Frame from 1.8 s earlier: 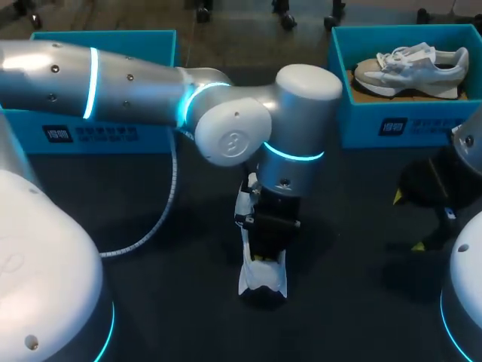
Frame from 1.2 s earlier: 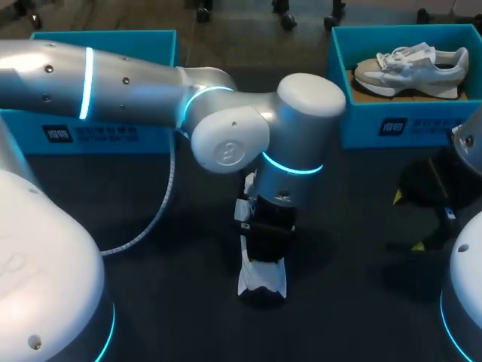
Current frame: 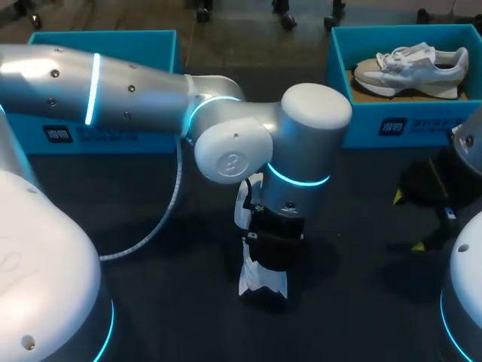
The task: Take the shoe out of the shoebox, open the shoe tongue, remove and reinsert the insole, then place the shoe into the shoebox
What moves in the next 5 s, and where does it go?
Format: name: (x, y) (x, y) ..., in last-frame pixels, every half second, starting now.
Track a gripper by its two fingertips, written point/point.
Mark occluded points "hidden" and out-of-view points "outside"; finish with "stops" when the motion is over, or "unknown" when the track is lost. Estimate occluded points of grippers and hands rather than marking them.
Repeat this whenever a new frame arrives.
robot's left gripper: (263, 275)/(263, 275) (264, 266)/(264, 266) (263, 253)/(263, 253) (265, 247)/(258, 246) (279, 240)/(241, 235) (283, 229)/(242, 222) (287, 199)/(245, 194) (274, 172)/(255, 170) (263, 205)/(256, 203) (262, 213)/(252, 211) (264, 223)/(251, 222)

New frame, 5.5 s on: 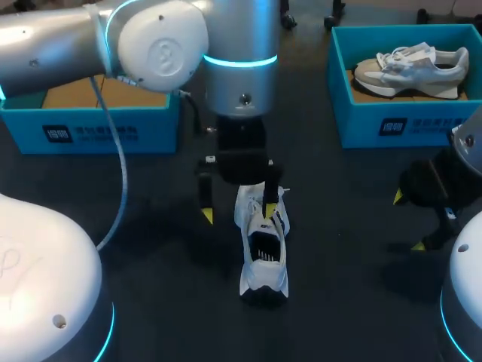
white sneaker with black N logo: (262, 239) (262, 239) (262, 239) (262, 239) (262, 239) (262, 239) (262, 239) (259, 233) (254, 218) (252, 182) (243, 115)
robot's left gripper: (260, 217)/(214, 221) (273, 230)/(231, 246) (272, 234)/(247, 267) (263, 243)/(261, 285) (258, 252)/(261, 293) (261, 269)/(263, 309) (264, 276)/(266, 315) (266, 287)/(267, 296) (265, 278)/(266, 283) (258, 239)/(258, 244) (247, 164)/(247, 168)

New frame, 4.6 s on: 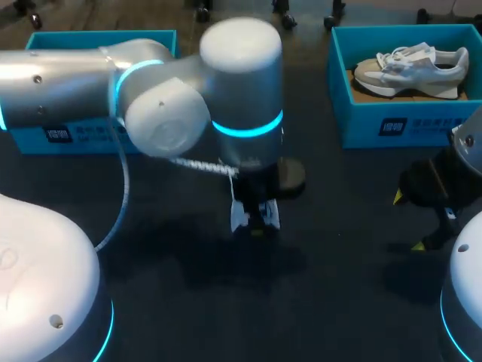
white sneaker with black N logo: (252, 175) (239, 100) (226, 44) (217, 23) (187, 9) (129, 2) (99, 2) (88, 3) (63, 5) (75, 9) (75, 20)
robot's left gripper: (256, 227)/(257, 232) (243, 143)/(244, 147) (225, 72)/(225, 75) (229, 62)/(229, 64) (181, 26)/(181, 29) (120, 4)/(119, 6) outside (63, 2)/(61, 4) (23, 17)/(19, 18) (20, 16)/(15, 17) (0, 10)/outside

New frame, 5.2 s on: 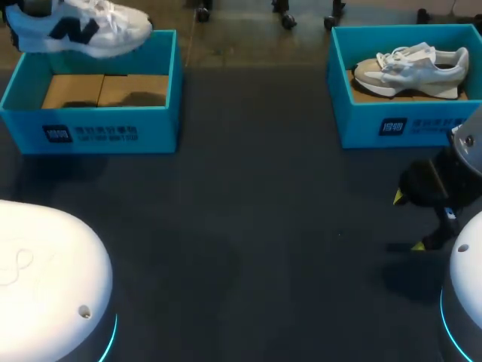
white sneaker with black N logo: (80, 28) (78, 35) (82, 46) (86, 56) (90, 66) (96, 79) (97, 92) (99, 100) (101, 107) (102, 112) (102, 112)
robot's left gripper: (9, 19)/(3, 18) (9, 29)/(4, 28) (29, 52)/(24, 51) (25, 55)/(20, 54) (27, 64)/(22, 63) (36, 81)/(31, 81) (37, 96)/(32, 95) (40, 107)/(35, 106) (44, 114)/(39, 114) (54, 111)/(34, 108) (54, 91)/(17, 88)

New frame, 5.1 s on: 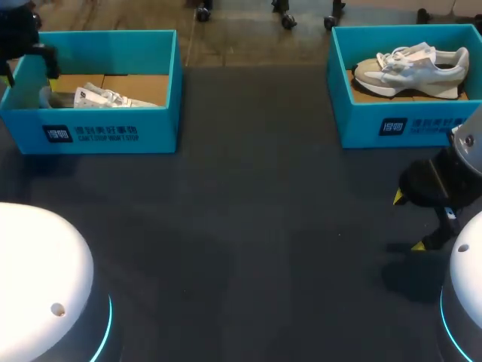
robot's left gripper: (51, 89)/(14, 86) (22, 86)/outside (14, 92)/outside stops
robot's right gripper: (416, 247)/(399, 207) (416, 247)/(399, 207) (431, 187)/(428, 154) (426, 161)/(425, 135) (458, 90)/(474, 70) (463, 84)/(477, 64) (456, 71)/(470, 52) (460, 54)/outside (453, 41)/outside (449, 53)/(480, 44) (443, 57)/(476, 47)

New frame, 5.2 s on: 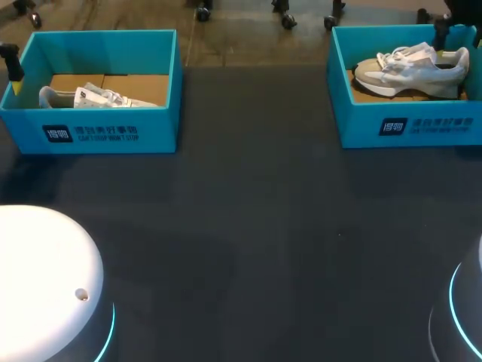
white sneaker with beige toe: (413, 73) (413, 73) (413, 73) (413, 73) (413, 73) (407, 73) (406, 73) (406, 73) (405, 73) (403, 73) (400, 73)
robot's right gripper: (441, 57)/(474, 47) (445, 61)/(477, 52) (452, 63)/(469, 59) (451, 64)/(470, 59) (448, 65)/(473, 59) (455, 62)/(461, 60) (444, 66)/(470, 61) (438, 73)/(471, 67) (433, 79)/(465, 74) (434, 82)/(460, 80) (446, 77)/(452, 77)

